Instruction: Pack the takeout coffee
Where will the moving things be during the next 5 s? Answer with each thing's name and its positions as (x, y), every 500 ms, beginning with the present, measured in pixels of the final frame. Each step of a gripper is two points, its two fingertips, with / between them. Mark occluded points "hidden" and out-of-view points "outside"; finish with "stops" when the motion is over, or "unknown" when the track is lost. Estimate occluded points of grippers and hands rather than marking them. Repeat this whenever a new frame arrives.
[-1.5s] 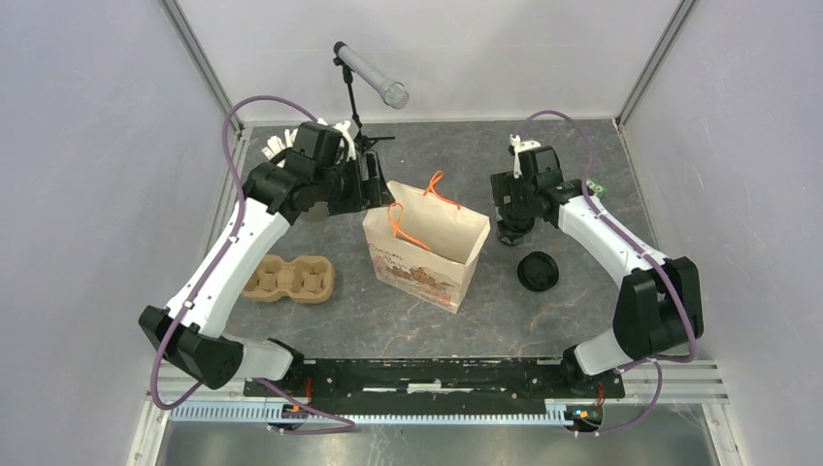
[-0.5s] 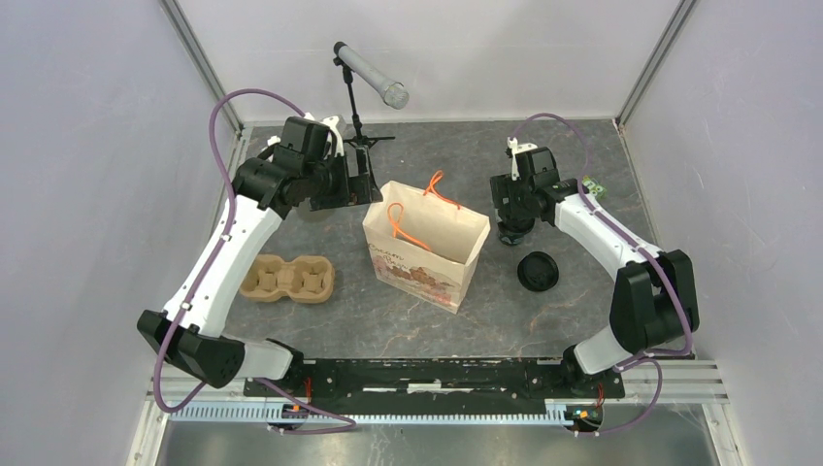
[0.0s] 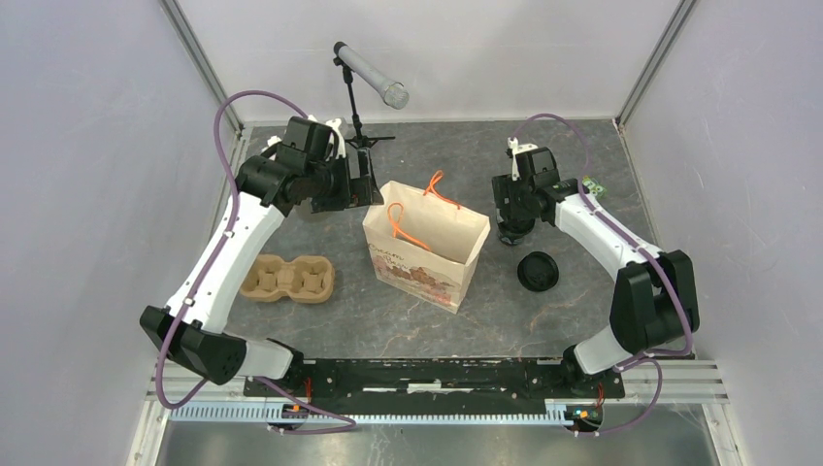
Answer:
paper bag with orange handles: (426, 245) (426, 245) (426, 245) (426, 245) (432, 242) (451, 233) (445, 227) (441, 234) (435, 264) stops
black lidded coffee cup: (514, 225) (500, 206) (486, 187) (460, 196) (449, 212) (466, 204) (466, 213) (460, 232) (463, 263) (458, 270) (451, 269)
robot's left gripper: (345, 206)/(381, 201) (349, 200)/(383, 197) (359, 199)/(383, 198) (370, 204)/(380, 204) (387, 206)/(387, 206) (407, 194)/(407, 194) (403, 189)/(410, 188) (373, 214)/(398, 211) (364, 255)/(388, 255) (360, 272)/(383, 271) (357, 262)/(381, 262)
robot's right gripper: (502, 214)/(532, 209) (508, 204)/(540, 198) (507, 157)/(543, 145) (463, 189)/(492, 168) (447, 214)/(473, 190) (459, 208)/(486, 180) (456, 223)/(479, 192) (449, 250)/(464, 215) (458, 283)/(468, 246) (447, 295)/(455, 257) (438, 294)/(446, 257)

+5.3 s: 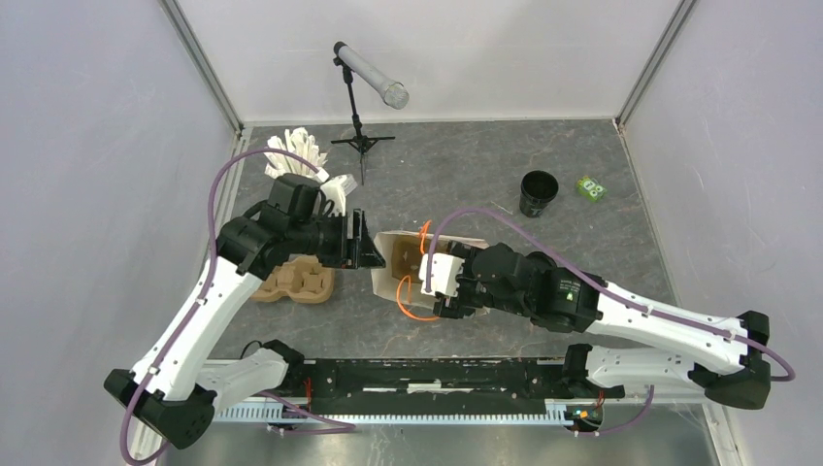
paper bag with orange handles: (431, 270) (431, 269) (436, 268) (438, 264) (439, 264) (437, 263) (435, 261) stops
black lidded coffee cup: (453, 270) (450, 270) (439, 263) (437, 263) (433, 266) (435, 265) (442, 258) (445, 254) (442, 254) (446, 259) (450, 261)
robot's left gripper: (364, 262)/(384, 263) (382, 269)/(382, 269) (389, 268)/(389, 268) (388, 265)/(388, 265) (375, 261)/(390, 269) (384, 268)/(384, 268) (386, 271)/(386, 271) (388, 271)/(388, 271) (388, 267)/(388, 267) (390, 263)/(390, 263) (383, 268)/(392, 272)
robot's right gripper: (441, 295)/(449, 258) (438, 295)/(445, 258) (427, 277)/(433, 240) (426, 282)/(425, 246) (425, 285)/(423, 249) (429, 280)/(428, 244) (441, 272)/(439, 237) (445, 264)/(439, 231) (440, 270)/(428, 239) (449, 264)/(437, 233) (449, 268)/(438, 238)

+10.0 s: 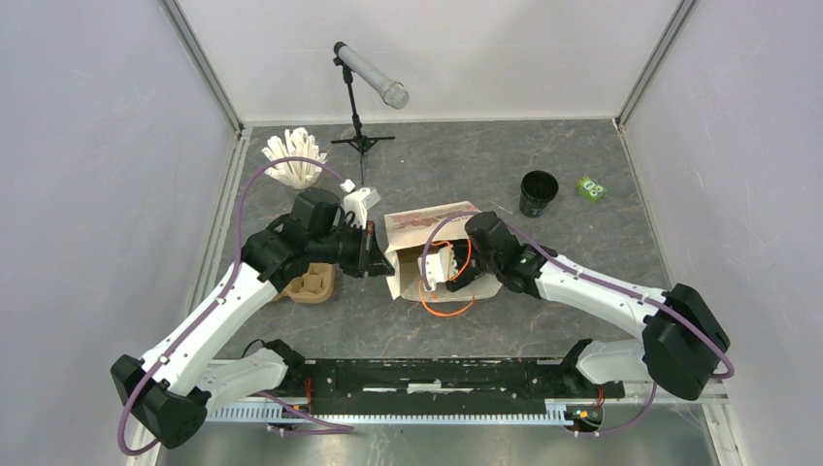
paper bag with orange handles: (441, 252) (444, 254) (445, 254) (445, 254) (445, 253) (442, 249) (442, 247) (439, 242) (435, 235) (428, 227) (423, 220)
black lidded coffee cup: (460, 261) (464, 263) (465, 262) (465, 261) (465, 257) (463, 250) (460, 244) (456, 237) (454, 233) hidden hidden
robot's left gripper: (393, 271)/(393, 271) (393, 270)/(393, 270) (393, 270)/(393, 270) (394, 268)/(394, 268) (394, 268)/(394, 268) (394, 267)/(394, 267) (397, 265)/(397, 265) (398, 260)/(398, 260) (393, 250)/(393, 250) (388, 235)/(390, 235) (384, 209)/(392, 206)
robot's right gripper: (458, 258)/(451, 226) (460, 262)/(452, 227) (462, 263)/(454, 228) (462, 262)/(455, 227) (460, 262)/(453, 226) (454, 258)/(448, 227) (448, 255)/(443, 229) (443, 239)/(441, 216) (431, 228)/(429, 209) (418, 215)/(421, 197) (418, 189)/(424, 171)

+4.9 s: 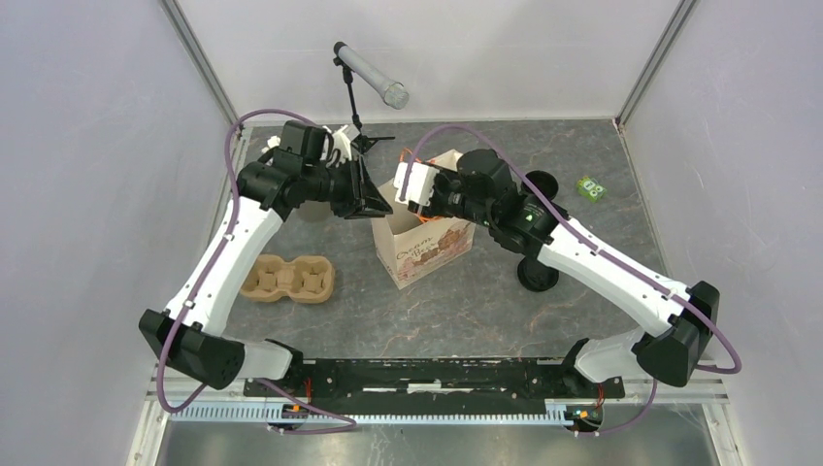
white wrapped straw: hidden (296, 169) (296, 169) (296, 169) (296, 169) (295, 166) (297, 152) (345, 159) (370, 180) hidden hidden
robot's left gripper: (385, 213)/(391, 210) (362, 171)/(387, 163) (288, 164)/(326, 151) (277, 151)/(293, 144) (289, 150)/(293, 149) (288, 143)/(288, 143) (273, 142)/(273, 142) (315, 140)/(315, 140) (345, 165)/(345, 165) (356, 158)/(368, 147) (334, 128)/(356, 118)
robot's right gripper: (417, 192)/(422, 175) (420, 172)/(439, 146) (448, 196)/(484, 166) (464, 209)/(501, 178) (463, 204)/(500, 174) (459, 199)/(496, 168) (462, 192)/(500, 161) (466, 184)/(507, 155) (469, 182)/(511, 154) (470, 183)/(512, 155) (458, 180)/(500, 156)

